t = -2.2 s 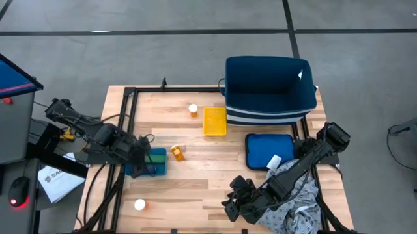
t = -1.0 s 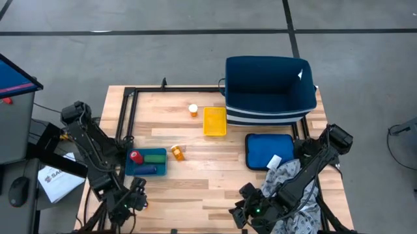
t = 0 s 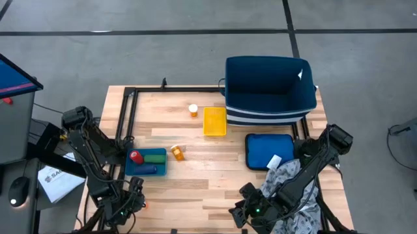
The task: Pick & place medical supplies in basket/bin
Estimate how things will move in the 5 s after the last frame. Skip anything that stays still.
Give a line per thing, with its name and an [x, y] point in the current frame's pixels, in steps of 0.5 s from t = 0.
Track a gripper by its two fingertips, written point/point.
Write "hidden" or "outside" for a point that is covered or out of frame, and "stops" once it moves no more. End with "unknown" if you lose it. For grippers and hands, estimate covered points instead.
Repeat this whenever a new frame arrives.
orange pill bottle with white cap: [141, 205] [141, 205] [141, 205] [143, 204] [148, 201] [169, 173] [192, 142] [206, 120] [209, 114] [211, 117] [212, 118]
robot's left gripper: [143, 197]/[137, 211] [143, 199]/[138, 211] [143, 200]/[138, 211] [143, 200]/[139, 210] [149, 196]/[145, 206] [170, 168]/[167, 178] [192, 131]/[192, 141] [208, 114]/[207, 123] [209, 110]/[208, 119] stops

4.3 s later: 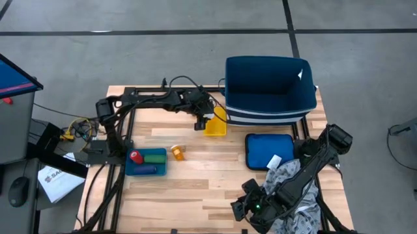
orange pill bottle with white cap: hidden hidden hidden hidden [194, 110] [194, 110] [194, 110] [194, 109] [201, 120] [208, 126] [210, 126]
robot's left gripper: [210, 111]/[210, 119] [210, 112]/[209, 121] [209, 108]/[209, 119] [194, 100]/[195, 110] [193, 101]/[193, 112] [195, 103]/[195, 113] [194, 105]/[195, 113] [194, 105]/[195, 113] [200, 109]/[200, 117] [213, 122]/[213, 131] [209, 119]/[209, 127]

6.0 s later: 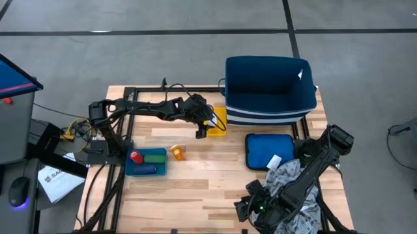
orange pill bottle with label: [177, 153] [177, 153] [177, 153] [177, 153] hidden hidden hidden hidden hidden hidden [222, 114]
robot's left gripper: [214, 118]/[214, 127] [216, 120]/[216, 128] [217, 119]/[217, 129] [208, 121]/[208, 131] [177, 149]/[170, 159] [182, 153]/[175, 161] [185, 154]/[178, 161] [184, 154]/[179, 160] [188, 151]/[184, 157] [211, 123]/[211, 131] [226, 111]/[228, 116]

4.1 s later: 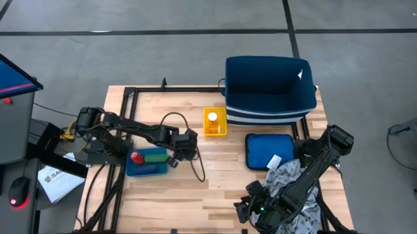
robot's left gripper: [191, 149]/[187, 155] [216, 116]/[217, 123] [225, 112]/[227, 117] [219, 111]/[222, 116] [219, 114]/[223, 118] [219, 111]/[223, 117] [202, 131]/[201, 138] [179, 140]/[179, 143] [172, 147]/[172, 149] [168, 150]/[168, 150] [165, 149]/[165, 149]
robot's right gripper: [234, 204]/[241, 199] [234, 204]/[241, 199] [235, 203]/[242, 199] [236, 202]/[243, 198] [236, 200]/[243, 196] [236, 200]/[243, 196] [238, 203]/[245, 199] [237, 205]/[244, 201] [235, 209]/[242, 205] stops

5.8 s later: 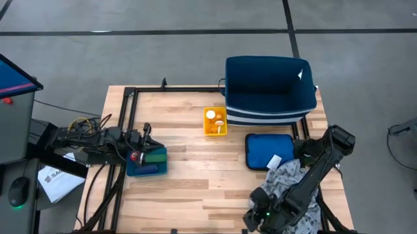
grey patterned hospital gown: [287, 199] [287, 199] [287, 199] [287, 200] [272, 198] [237, 189] [220, 146] [232, 72] [244, 55] [257, 67] [269, 79]
robot's right gripper: [245, 216]/[252, 211] [273, 209]/[280, 202] [284, 206]/[291, 195] [285, 214]/[294, 204] [276, 207]/[277, 206] [242, 198]/[242, 197] [203, 153]/[204, 152] [215, 64]/[216, 63] [277, 62]/[279, 62] [260, 69]/[261, 68] [267, 69]/[268, 68]

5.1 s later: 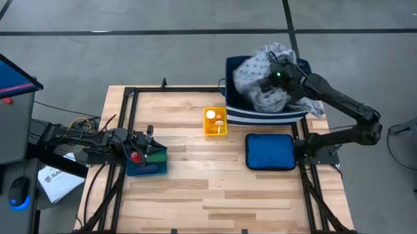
grey patterned hospital gown: [271, 81] [270, 64] [269, 48] [283, 31] [273, 50] [275, 70] [266, 85] [262, 88] [263, 94] stops
robot's right gripper: [272, 72]/[273, 71] [253, 67]/[254, 67] [254, 50]/[255, 50] [286, 18]/[288, 18] [270, 32]/[272, 32] [279, 68]/[280, 68] [265, 77]/[266, 77] [256, 84]/[257, 84] [256, 94]/[257, 93] [254, 97]/[259, 96] [259, 84]/[268, 84]

